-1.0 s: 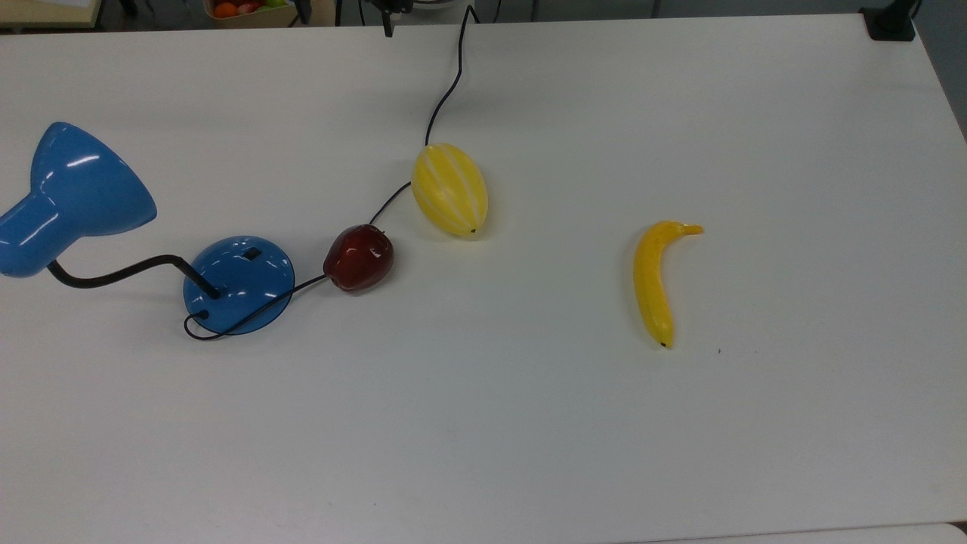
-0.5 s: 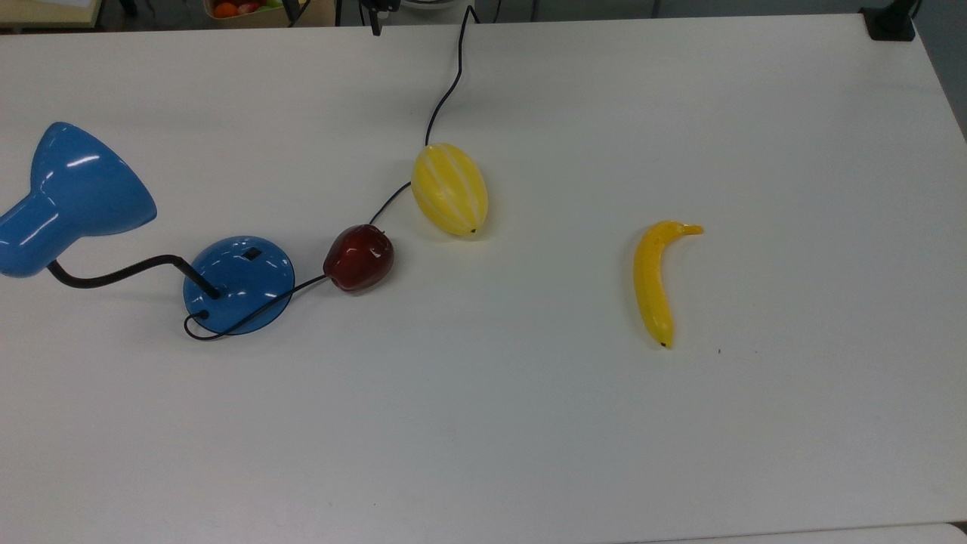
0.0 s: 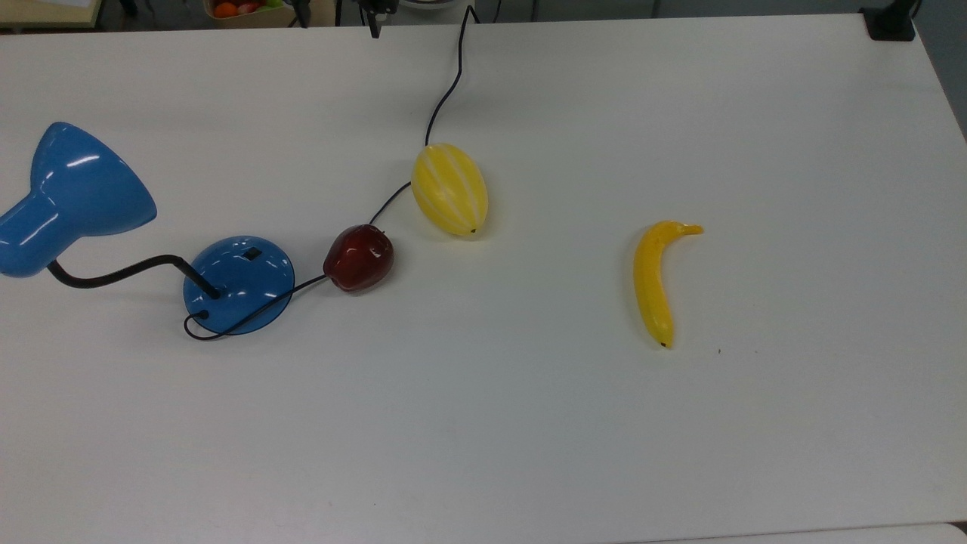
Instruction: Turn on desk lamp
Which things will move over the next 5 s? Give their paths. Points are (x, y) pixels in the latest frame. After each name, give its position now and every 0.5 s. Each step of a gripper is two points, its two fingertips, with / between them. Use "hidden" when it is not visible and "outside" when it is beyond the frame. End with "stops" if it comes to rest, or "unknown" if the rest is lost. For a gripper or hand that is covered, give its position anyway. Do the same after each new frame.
gripper: (305, 20)/(374, 29) (336, 40)/(340, 41) (293, 122)/(294, 122) (255, 189)/(255, 189) (231, 232)/(232, 232) (237, 242)/(237, 242) (240, 249)/(240, 249) (237, 256)/(238, 257) (237, 258)/(238, 258) (248, 260)/(249, 260) (249, 261)/(250, 261)

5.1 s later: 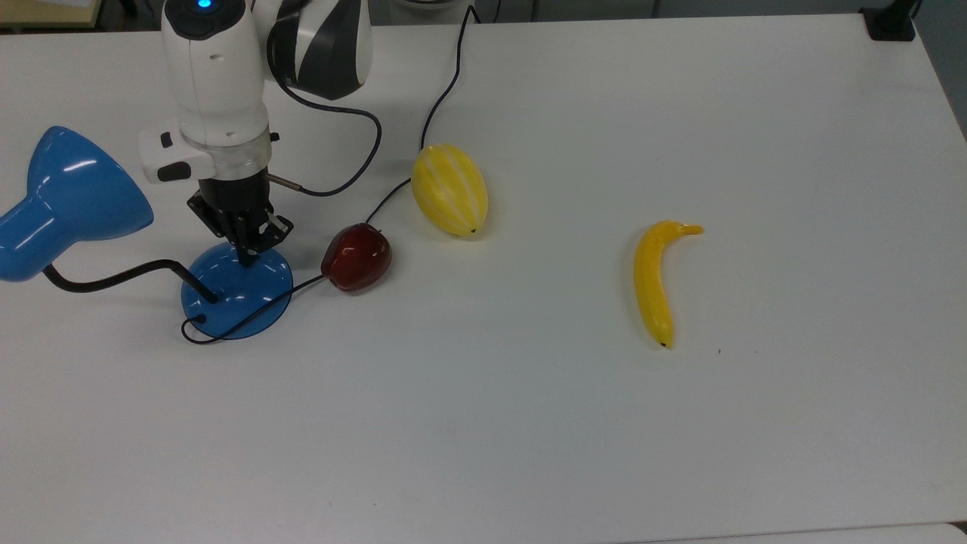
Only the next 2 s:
gripper: (249, 261)/(249, 261) (246, 267)/(246, 267) (250, 259)/(250, 259) (295, 162)/(297, 163) (317, 62)/(370, 76)

